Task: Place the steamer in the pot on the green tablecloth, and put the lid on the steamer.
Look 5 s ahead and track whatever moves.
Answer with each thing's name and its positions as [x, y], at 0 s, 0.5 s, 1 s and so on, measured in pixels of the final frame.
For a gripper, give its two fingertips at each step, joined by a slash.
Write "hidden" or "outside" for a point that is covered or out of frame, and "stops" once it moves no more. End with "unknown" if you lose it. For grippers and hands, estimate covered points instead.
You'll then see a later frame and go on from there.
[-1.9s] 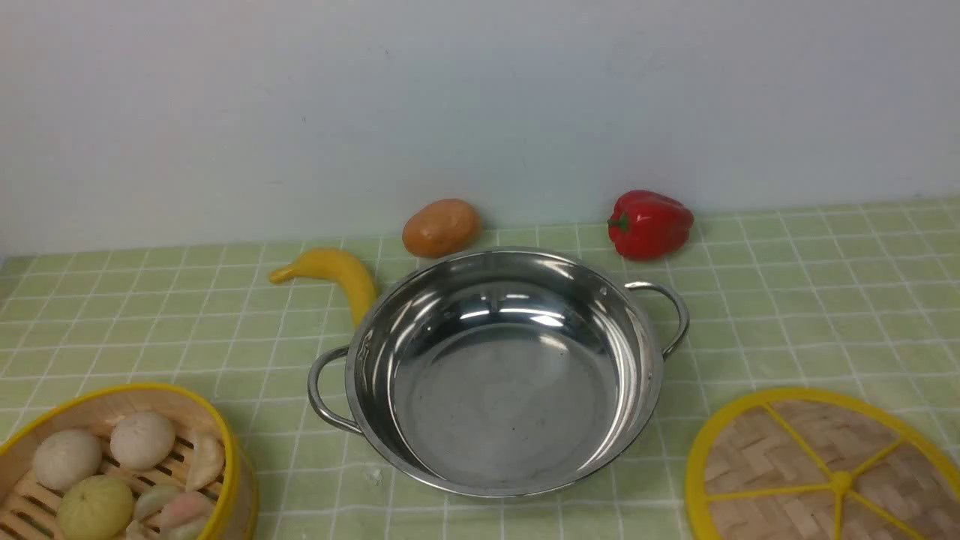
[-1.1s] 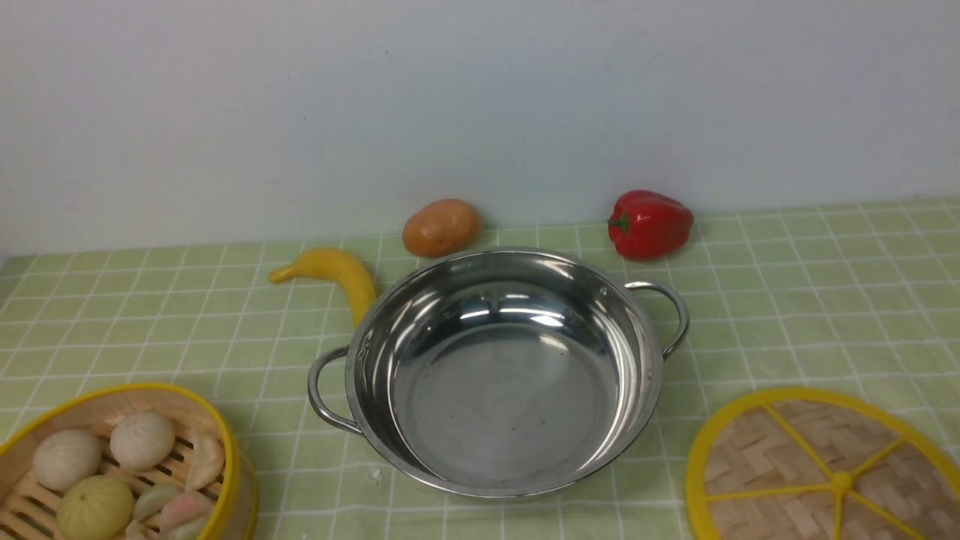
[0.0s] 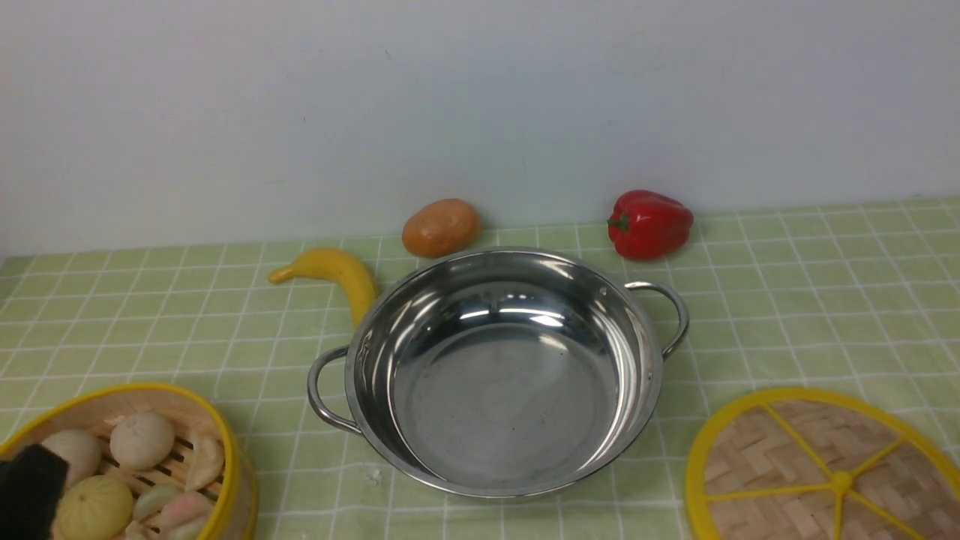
bamboo steamer with dumplings: [117, 489] [117, 489] [117, 489] [117, 489] [123, 484] [228, 362] [333, 239] [466, 289] [504, 350] [505, 365] [504, 370]
robot's left gripper: [9, 475]/[38, 461] outside [181, 511]/[230, 511] [228, 494]/[276, 504] [248, 531]/[254, 532] [202, 507]/[208, 509] [311, 296]/[315, 301] [510, 390]/[511, 397] [536, 450]/[537, 457] [534, 427]/[548, 459] [503, 316]/[540, 377]

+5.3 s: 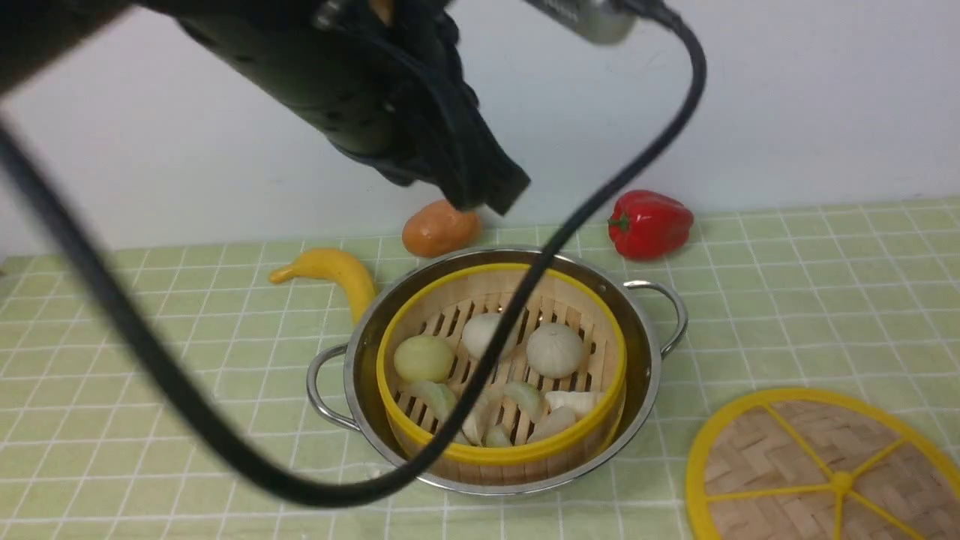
robot's left gripper: [444, 158]/[447, 160] [362, 47]/[364, 48] [36, 418]/[42, 418] outside outside outside outside outside stops
robot's right gripper: outside outside outside outside outside outside outside outside [843, 420]/[872, 411] [842, 457]/[871, 448] [828, 494]/[854, 482]

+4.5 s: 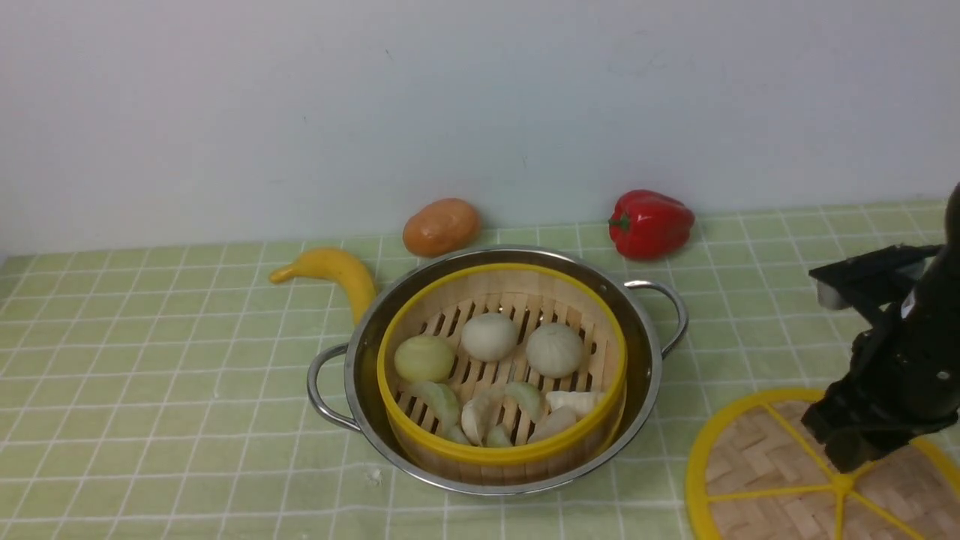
yellow-rimmed woven lid: [835, 494] [835, 494] [802, 410] [586, 318] [512, 308] [507, 325] [504, 338] [500, 351] stops
robot's right gripper: [842, 457]/[871, 448] [828, 494]/[854, 482] [838, 423]/[856, 415] [586, 261]/[599, 248] [526, 286]/[536, 273] [519, 299]/[530, 286] [491, 320]/[500, 307] [487, 323]/[497, 309] [487, 319]/[496, 305] stops

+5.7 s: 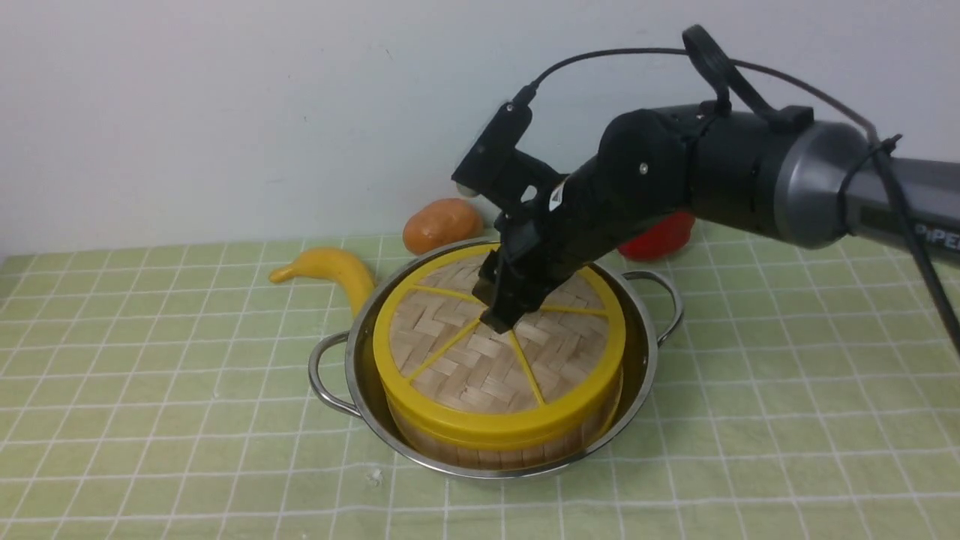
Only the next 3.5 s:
robot's right gripper: [483, 293]/[501, 267] [500, 159]/[522, 132] outside [829, 217]/[831, 216] outside outside stops

